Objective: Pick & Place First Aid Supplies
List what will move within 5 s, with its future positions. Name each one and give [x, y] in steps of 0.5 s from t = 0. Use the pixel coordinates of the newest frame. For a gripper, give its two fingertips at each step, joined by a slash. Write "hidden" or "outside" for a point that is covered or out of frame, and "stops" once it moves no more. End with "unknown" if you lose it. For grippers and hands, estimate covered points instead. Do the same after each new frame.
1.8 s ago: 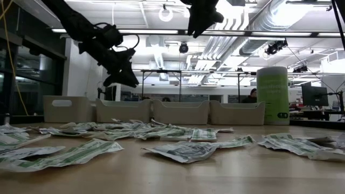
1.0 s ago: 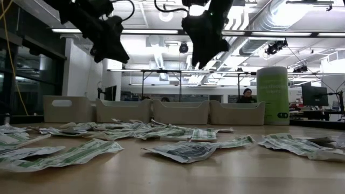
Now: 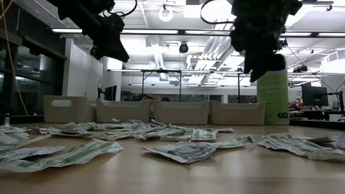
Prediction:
small white sachet: [341, 141] [341, 141] [341, 141] [341, 141] [344, 142] [342, 122] [328, 99] [267, 61] [206, 24] [176, 8] [174, 10]
robot's left gripper: [128, 62]/[129, 59] [129, 59]/[129, 56] [129, 58]/[129, 55] [129, 58]/[129, 55] [128, 59]/[129, 56] [128, 59]/[129, 56] [131, 56]/[131, 53] [144, 38]/[144, 34] [150, 18]/[150, 14] [164, 16]/[165, 14] [172, 19]/[173, 16]
robot's right gripper: [247, 74]/[252, 81] [282, 69]/[294, 78] outside outside outside outside [335, 97]/[335, 97] [231, 64]/[231, 64] [189, 26]/[189, 26] [183, 15]/[183, 15] [182, 17]/[182, 17]

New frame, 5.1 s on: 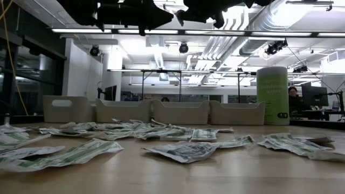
small white sachet: [174, 10] [173, 13] [171, 20] [171, 19] [165, 27] [139, 49] [108, 75] [94, 97] hidden hidden hidden
robot's left gripper: [172, 19]/[174, 16] [171, 22]/[174, 16] [170, 25]/[174, 19] [172, 23]/[172, 23] [171, 24]/[172, 24] [134, 49]/[134, 49] [100, 80]/[100, 80] [90, 100]/[90, 100] [87, 101]/[93, 100] [99, 78]/[103, 76] [110, 58]/[111, 54]
robot's right gripper: [181, 18]/[181, 18] [178, 21]/[178, 21] [173, 20]/[173, 20] [173, 20]/[173, 20] [173, 21]/[175, 23] [188, 26]/[194, 31] [191, 35]/[197, 39] [193, 39]/[199, 43] [196, 48]/[201, 52] [212, 71]/[218, 78] [236, 75]/[241, 84]

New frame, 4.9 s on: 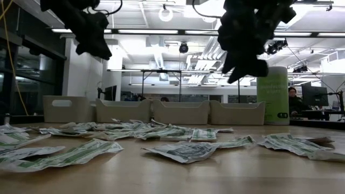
flat paper bandage packet: [314, 141] [314, 141] [314, 141] [313, 139] [302, 133] [257, 110] [209, 81] [192, 73] hidden hidden hidden
robot's left gripper: [109, 60]/[111, 56] [111, 55]/[112, 52] [111, 55]/[112, 51] [110, 55]/[111, 52] [110, 55]/[111, 52] [110, 55]/[111, 52] [111, 55]/[112, 52] [110, 46]/[111, 42] [102, 38]/[103, 32] stops
robot's right gripper: [224, 74]/[229, 82] [280, 85]/[282, 94] [330, 145]/[327, 146] [333, 160]/[332, 158] [325, 155]/[325, 155] [261, 110]/[261, 110] [213, 85]/[213, 85] [195, 72]/[195, 72] [193, 91]/[193, 91] [192, 99]/[193, 99] [200, 97]/[205, 97]

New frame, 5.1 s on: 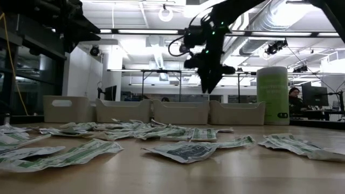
white gauze pad packet: hidden hidden hidden hidden hidden hidden [344, 145] [343, 146] [340, 142] [318, 114] [245, 85]
robot's left gripper: [100, 39]/[100, 32] [99, 35]/[98, 28] [93, 38]/[91, 30] [92, 36]/[90, 29] [92, 36]/[90, 29] [90, 39]/[88, 31] [91, 40]/[89, 33] stops
robot's right gripper: [205, 93]/[209, 93] [224, 81]/[227, 82] [257, 77]/[257, 81] [296, 68]/[285, 72] outside/[343, 106] outside outside outside outside [325, 103]/[325, 103] [251, 70]/[251, 70]

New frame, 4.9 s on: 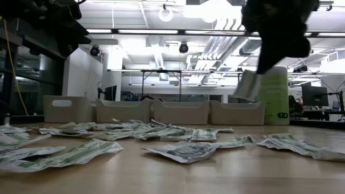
white gauze pad packet: [249, 86] [229, 83] [227, 86] [229, 98] hidden hidden hidden hidden hidden hidden hidden
robot's left gripper: [90, 42]/[88, 34] [91, 43]/[89, 36] [92, 46]/[91, 39] [93, 49]/[93, 43] [93, 50]/[94, 44] [93, 50]/[93, 43] [93, 50]/[93, 43] [93, 49]/[93, 42] [92, 45]/[90, 38] [88, 48]/[87, 42] [88, 48]/[87, 42]
robot's right gripper: [260, 74]/[260, 74] [236, 73]/[236, 73] [239, 78]/[239, 78] [234, 91]/[234, 91] [233, 99]/[233, 99] [229, 99]/[236, 100] [227, 82]/[235, 85] [222, 80]/[232, 85] [224, 96]/[236, 100] [222, 118]/[237, 123] [222, 127]/[237, 132]

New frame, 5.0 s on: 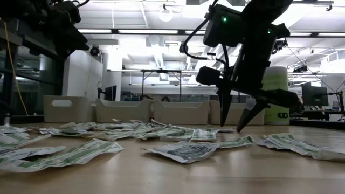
small wrapped bandage: [225, 130] [225, 130] [225, 130] [227, 130] [223, 124] [207, 97] [195, 84] [189, 80] [184, 87] [179, 96] hidden
robot's left gripper: [88, 48]/[87, 42] [88, 48]/[87, 42] [88, 48]/[87, 42] [87, 50]/[86, 43] [87, 50]/[86, 43] [87, 50]/[86, 43] [88, 50]/[86, 43] [90, 55]/[90, 49] [97, 48]/[98, 42] [96, 50]/[98, 45] [96, 51]/[98, 45]
robot's right gripper: [222, 127]/[237, 132] [219, 129]/[233, 133] [219, 134]/[231, 137] [229, 138]/[233, 139] [227, 129]/[227, 129] [210, 98]/[210, 98] [191, 79]/[191, 79] [195, 78]/[195, 78] [185, 84]/[185, 84] [178, 100]/[178, 100] [180, 104]/[183, 105]

